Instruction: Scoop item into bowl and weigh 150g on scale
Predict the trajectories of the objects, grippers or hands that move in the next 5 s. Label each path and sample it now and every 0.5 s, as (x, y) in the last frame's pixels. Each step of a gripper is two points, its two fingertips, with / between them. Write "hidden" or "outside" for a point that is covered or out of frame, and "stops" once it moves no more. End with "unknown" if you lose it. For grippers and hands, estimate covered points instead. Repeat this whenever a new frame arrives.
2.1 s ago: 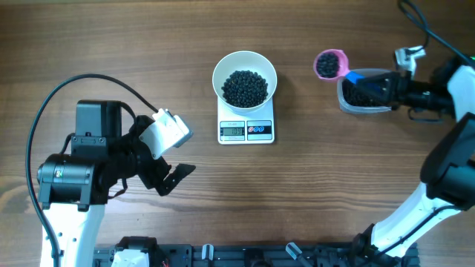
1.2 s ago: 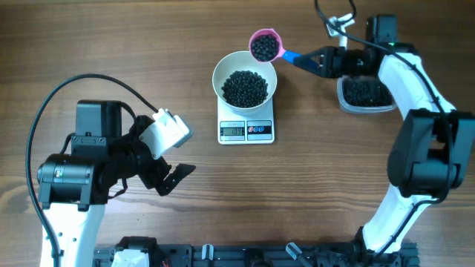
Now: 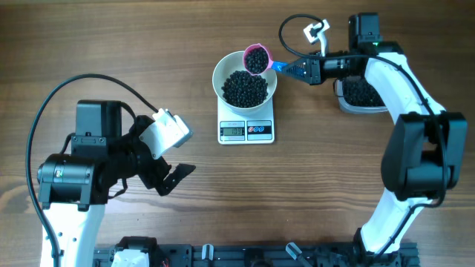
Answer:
pink scoop with blue handle: (263, 62) (267, 66) (258, 78) (261, 77) (263, 76) (265, 74) (266, 73) (267, 72) (268, 70) (262, 70) (258, 75)
robot's right gripper: (285, 70)/(285, 70) (288, 77)/(288, 77) (280, 83)/(280, 83) (280, 82)/(281, 81) (283, 81)/(283, 81) (285, 80)/(285, 79) (285, 79)/(286, 79) (287, 77)/(287, 77) (287, 74)/(288, 74) (279, 78)/(279, 77) (278, 80)/(278, 79)

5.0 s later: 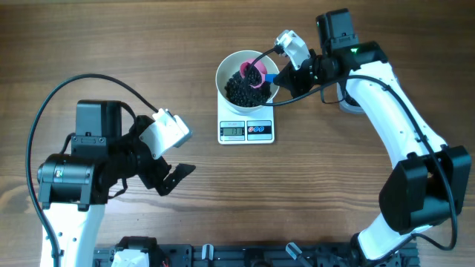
pink scoop with blue handle: (258, 75) (263, 74) (266, 72) (268, 69) (269, 65) (267, 69) (264, 72) (263, 70) stops
robot's right gripper: (277, 80)/(277, 80) (282, 79)/(283, 79) (283, 78)/(284, 78) (287, 76)/(287, 75) (287, 73)/(288, 73) (284, 76)/(285, 76) (283, 80)/(284, 79) (283, 77)/(283, 77) (280, 76)/(280, 75) stops

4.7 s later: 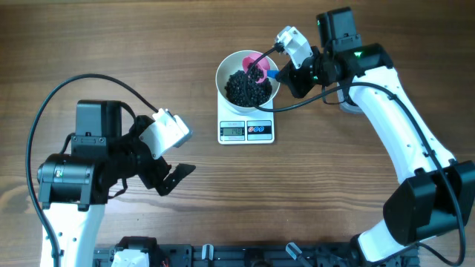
pink scoop with blue handle: (260, 70) (262, 69) (264, 68) (266, 66) (267, 66) (266, 65) (267, 63) stops
robot's right gripper: (279, 77)/(279, 76) (281, 76)/(282, 76) (282, 75)/(282, 75) (284, 74)/(284, 74) (284, 74)/(284, 73) (284, 74)/(284, 73) (285, 73)/(286, 72) stops

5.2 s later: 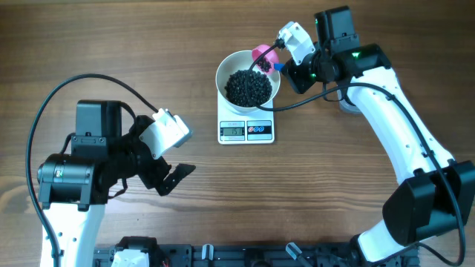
pink scoop with blue handle: (268, 60) (270, 61) (270, 60) (269, 60) (269, 60) (267, 59) (260, 64) (253, 68) (259, 68) (320, 64) (356, 76)
robot's right gripper: (285, 70)/(285, 69) (286, 71)/(287, 70) (286, 70)/(287, 69) (286, 70)/(287, 69) (286, 70)/(286, 69) (285, 69)/(286, 68) (278, 73)/(279, 72) (272, 76)/(273, 75) (273, 72)/(274, 72) (339, 70)/(339, 71) (388, 94)/(389, 94)

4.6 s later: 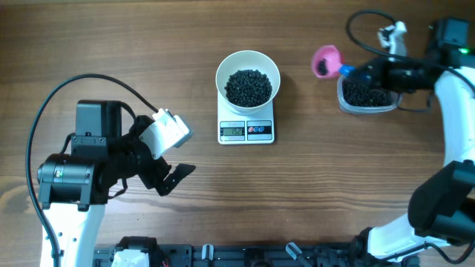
pink scoop with blue handle: (332, 64) (362, 79) (381, 88) hidden (348, 34) (291, 39) (261, 57) (259, 65) (255, 75) (254, 80) (247, 87)
robot's right gripper: (352, 77)/(353, 77) (392, 94)/(392, 94) (391, 90)/(392, 90) (397, 87)/(398, 87) (372, 69)/(373, 68) (306, 49)/(306, 49) (281, 72)/(282, 71) (272, 74)/(273, 73) (274, 79)/(275, 78) (275, 83)/(275, 82) (265, 92)/(265, 92)

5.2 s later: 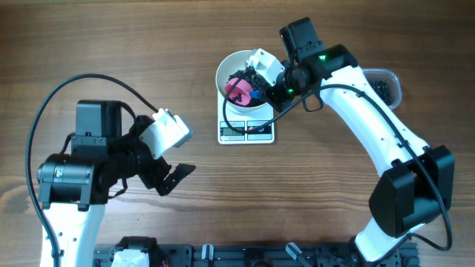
pink scoop with blue handle: (243, 92) (240, 90) (245, 82) (254, 75) (253, 65) (276, 47) (312, 44) (357, 68) (389, 82) (401, 88) (402, 89)
robot's right gripper: (261, 96)/(262, 95) (259, 92)/(259, 92) (264, 86)/(264, 86) (275, 80)/(275, 80) (271, 72)/(272, 72) (287, 56)/(287, 56) (333, 53)/(333, 53) (373, 81)/(373, 81) (401, 89)/(402, 90) (414, 98)/(415, 99) (416, 100)/(417, 100)

